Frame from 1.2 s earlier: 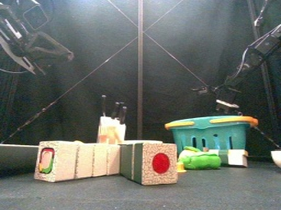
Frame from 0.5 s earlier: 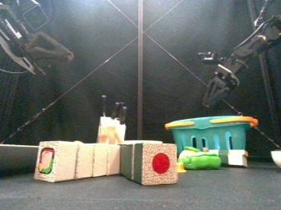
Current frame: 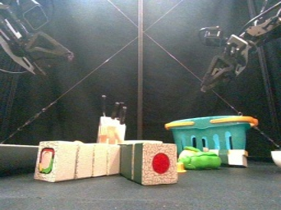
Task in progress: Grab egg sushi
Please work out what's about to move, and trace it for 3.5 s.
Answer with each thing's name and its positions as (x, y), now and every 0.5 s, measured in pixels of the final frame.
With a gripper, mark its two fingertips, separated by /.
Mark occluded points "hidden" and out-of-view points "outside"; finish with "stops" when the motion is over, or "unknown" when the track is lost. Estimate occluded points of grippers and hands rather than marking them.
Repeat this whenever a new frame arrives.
right gripper: (204, 91)/(202, 90) (216, 111)/(212, 110) (228, 131)/(223, 129) (237, 148)/(231, 146) (237, 154)/(230, 152) (239, 164)/(228, 160) (236, 166)/(228, 162) (237, 166)/(231, 163)

